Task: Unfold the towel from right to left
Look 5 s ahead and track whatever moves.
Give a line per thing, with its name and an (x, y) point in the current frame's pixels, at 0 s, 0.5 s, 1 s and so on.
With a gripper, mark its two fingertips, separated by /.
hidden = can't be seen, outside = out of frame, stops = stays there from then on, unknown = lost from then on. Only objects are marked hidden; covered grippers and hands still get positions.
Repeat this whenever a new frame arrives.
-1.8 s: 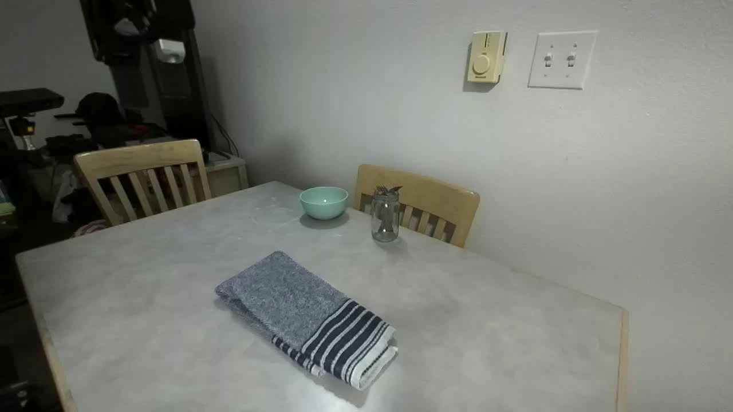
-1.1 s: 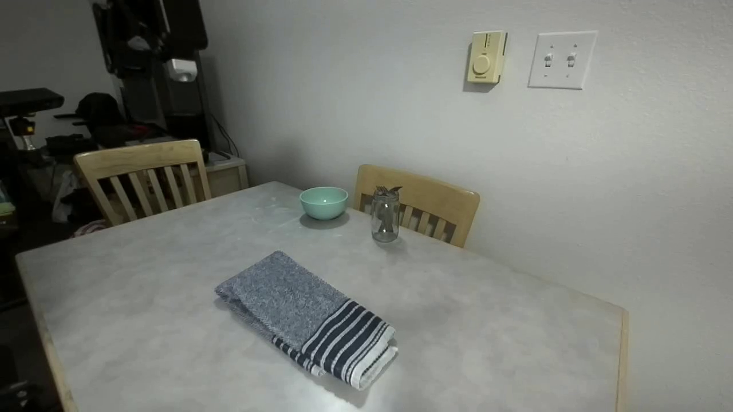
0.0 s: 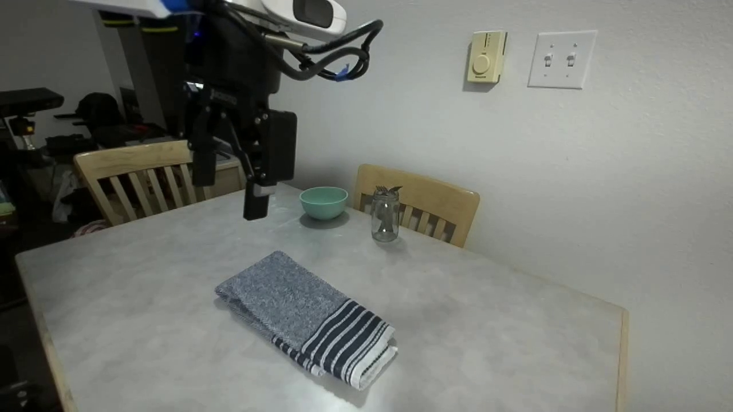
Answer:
gripper: (258, 216)/(207, 187) (267, 246)/(220, 213) (287, 290)/(245, 248) (289, 293)/(248, 251) (301, 345)/(267, 293) (308, 350)/(273, 298) (309, 364)/(276, 310) (320, 382)/(290, 324) (321, 379)/(292, 321) (351, 375)/(323, 321) (347, 383)/(320, 329)

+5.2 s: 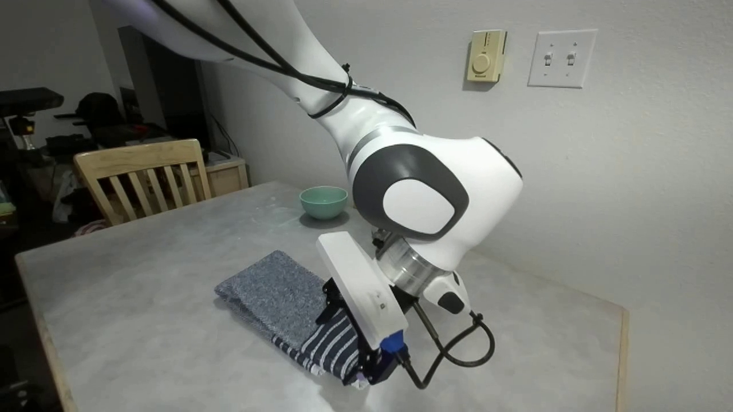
blue striped towel: (307, 318) (307, 318) (307, 318) (307, 318) (306, 318) (305, 318) (303, 318) (300, 316) (298, 312) (295, 308) (293, 305)
gripper: (348, 382)/(322, 329) (362, 389)/(334, 337) (361, 389)/(334, 338) (361, 388)/(334, 337) (369, 394)/(341, 344) (373, 392)/(347, 347) (369, 385)/(355, 360) (358, 371)/(357, 368) (358, 358)/(357, 355) (351, 326)/(349, 324) (332, 285)/(330, 284)

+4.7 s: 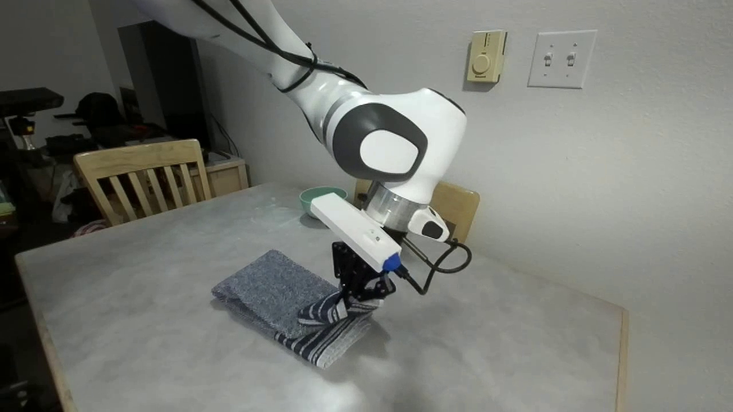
blue striped towel: (294, 306) (293, 304) (291, 302) (290, 300) (286, 298) (283, 291) (277, 288) (267, 284) (260, 285) stops
gripper: (344, 309)/(342, 308) (315, 268)/(313, 266) (279, 249)/(277, 248) (253, 239)/(251, 239) (241, 232)/(239, 231) (231, 216)/(229, 215) (212, 215)/(211, 215) (197, 211)/(196, 210) (201, 199)/(194, 197) (229, 200)/(205, 192) (261, 204)/(225, 191)

